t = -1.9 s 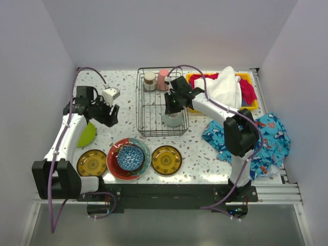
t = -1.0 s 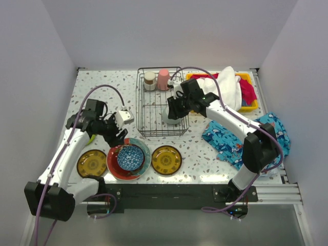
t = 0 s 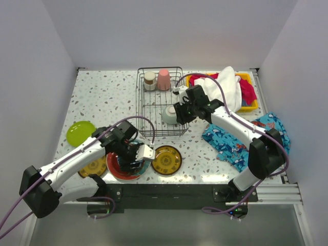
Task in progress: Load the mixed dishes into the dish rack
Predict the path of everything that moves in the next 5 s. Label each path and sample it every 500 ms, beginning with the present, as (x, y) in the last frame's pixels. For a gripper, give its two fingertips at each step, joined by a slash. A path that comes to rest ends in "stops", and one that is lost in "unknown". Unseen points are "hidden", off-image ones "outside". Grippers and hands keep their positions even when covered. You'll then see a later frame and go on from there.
pale green bowl: (172, 115) (172, 115) (172, 115) (169, 113) (167, 111) (166, 111) (161, 112) (155, 113) stops
blue and red patterned bowl: (130, 157) (131, 156) (130, 153) (129, 144) (127, 133) (129, 119) (131, 113) (133, 112) (159, 106) (168, 107) (177, 108)
robot's left gripper: (137, 161)/(135, 172) (135, 167)/(134, 173) (133, 164)/(133, 164) (131, 153)/(131, 154) (128, 144)/(128, 144) (134, 125)/(134, 125) (134, 119)/(135, 119) (138, 119)/(139, 119) (160, 113)/(160, 113) (176, 106)/(176, 106) (180, 105)/(180, 105)
robot's right gripper: (177, 121)/(182, 118) (179, 121)/(183, 118) (179, 120)/(183, 117) (173, 120)/(176, 117) (163, 117)/(165, 115) (177, 114)/(177, 114) (174, 113)/(174, 112) (167, 110)/(167, 110) (203, 96)/(215, 91) (205, 105)/(216, 99) (206, 106)/(218, 100)

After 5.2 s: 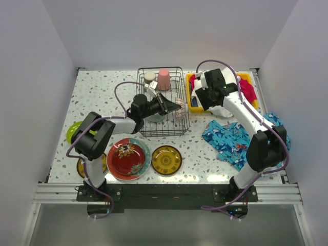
blue and red patterned bowl: (180, 108) (180, 110) (179, 115) (175, 117) (179, 117) (176, 117) (172, 117) (170, 117) stops
robot's left gripper: (180, 106)/(180, 106) (180, 107)/(180, 107) (178, 112)/(178, 112) (174, 114)/(174, 114) (178, 113)/(179, 113) (167, 110)/(170, 107) (154, 106)/(160, 106) (131, 97)/(138, 98) (117, 93)/(125, 93) (117, 96)/(123, 95) (113, 97)/(120, 95)
robot's right gripper: (206, 106)/(218, 100) (206, 106)/(218, 100) (206, 106)/(218, 100) (206, 106)/(217, 100) (206, 106)/(217, 100) (204, 108)/(216, 102) (191, 107)/(202, 101) (168, 117)/(176, 110) (168, 115)/(176, 108) (169, 114)/(177, 106) (171, 112)/(176, 108)

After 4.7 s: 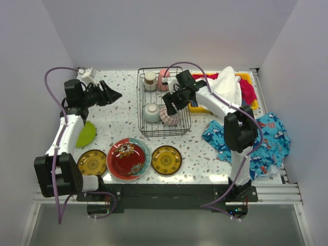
blue and red patterned bowl: (170, 116) (170, 116) (172, 121) (174, 125) (174, 124) stops
robot's left gripper: (115, 95)/(121, 94) (113, 97)/(120, 95) (114, 100)/(120, 98) (113, 100)/(119, 98) (113, 102)/(119, 100) (111, 106)/(117, 104) (109, 109)/(116, 108) (89, 108)/(98, 110) (104, 123)/(109, 125) (121, 133)/(123, 135) (124, 142)/(125, 144)
robot's right gripper: (169, 114)/(177, 108) (171, 112)/(177, 109) (173, 119)/(178, 113) (172, 122)/(177, 115) (171, 120)/(176, 114) (169, 121)/(175, 113) (171, 116)/(179, 105) (163, 107)/(172, 98) (164, 109)/(173, 101) (166, 111)/(175, 102) (166, 111)/(175, 102)

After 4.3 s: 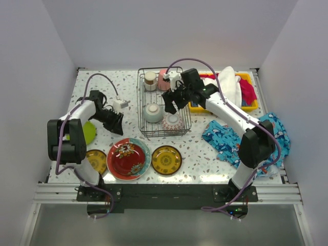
dark red floral plate: (128, 159) (129, 160) (129, 161) (127, 157) (124, 151) (120, 142) (122, 134) (125, 122) (138, 90) (167, 73) hidden
robot's left gripper: (120, 132)/(123, 134) (124, 140)/(126, 142) (126, 146)/(127, 147) (126, 148)/(126, 149) (118, 136)/(118, 137) (114, 127)/(114, 127) (116, 120)/(116, 121) (112, 109)/(115, 112) (87, 64)/(100, 68) (111, 91)/(120, 93) (114, 96)/(122, 97)
robot's right gripper: (166, 110)/(175, 102) (166, 111)/(175, 102) (167, 111)/(175, 103) (167, 113)/(175, 104) (151, 114)/(155, 106) (135, 126)/(135, 120) (126, 128)/(125, 123) (124, 122)/(125, 122) (141, 89)/(143, 88) (172, 65)/(174, 65) (183, 75)/(185, 74)

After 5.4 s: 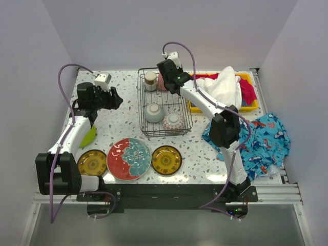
large red and teal plate: (129, 159) (129, 159) (129, 159) (129, 159) (129, 160) (127, 160) (123, 152) (122, 148) (112, 140) (129, 91) (157, 71)
robot's left gripper: (114, 98)/(122, 100) (124, 117)/(130, 121) (119, 124)/(124, 129) (118, 135)/(121, 140) (120, 145)/(120, 146) (118, 140)/(118, 140) (115, 133)/(115, 133) (114, 130)/(114, 130) (88, 80)/(100, 89) (64, 59)/(68, 59) (110, 95)/(110, 95)
robot's right gripper: (183, 80)/(185, 79) (178, 85)/(184, 83) (177, 81)/(190, 77) (170, 85)/(185, 80) (160, 95)/(171, 88) (142, 119)/(144, 110) (134, 136)/(133, 127) (128, 140)/(127, 136) (119, 129)/(119, 129) (138, 86)/(139, 85) (164, 68)/(166, 68)

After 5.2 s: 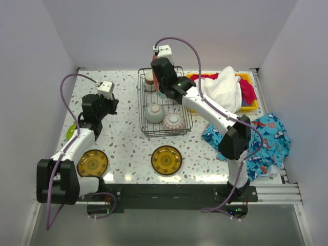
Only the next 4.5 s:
large red and teal plate: (159, 76) hidden hidden (173, 83) (175, 84) stops
robot's left gripper: (118, 100)/(118, 100) (123, 105)/(123, 105) (124, 107)/(124, 107) (124, 109)/(124, 109) (124, 110)/(124, 110) (123, 112)/(126, 112) (135, 128)/(137, 131) (142, 143)/(144, 146) (148, 156)/(151, 156) (152, 155)/(154, 155)
robot's right gripper: (166, 73)/(168, 73) (175, 71)/(177, 71) (175, 72)/(177, 71) (176, 77)/(178, 77) (176, 79)/(181, 78) (176, 78)/(186, 76) (182, 97)/(196, 92) (177, 131)/(187, 126) (185, 136)/(195, 133) (188, 135)/(199, 132)

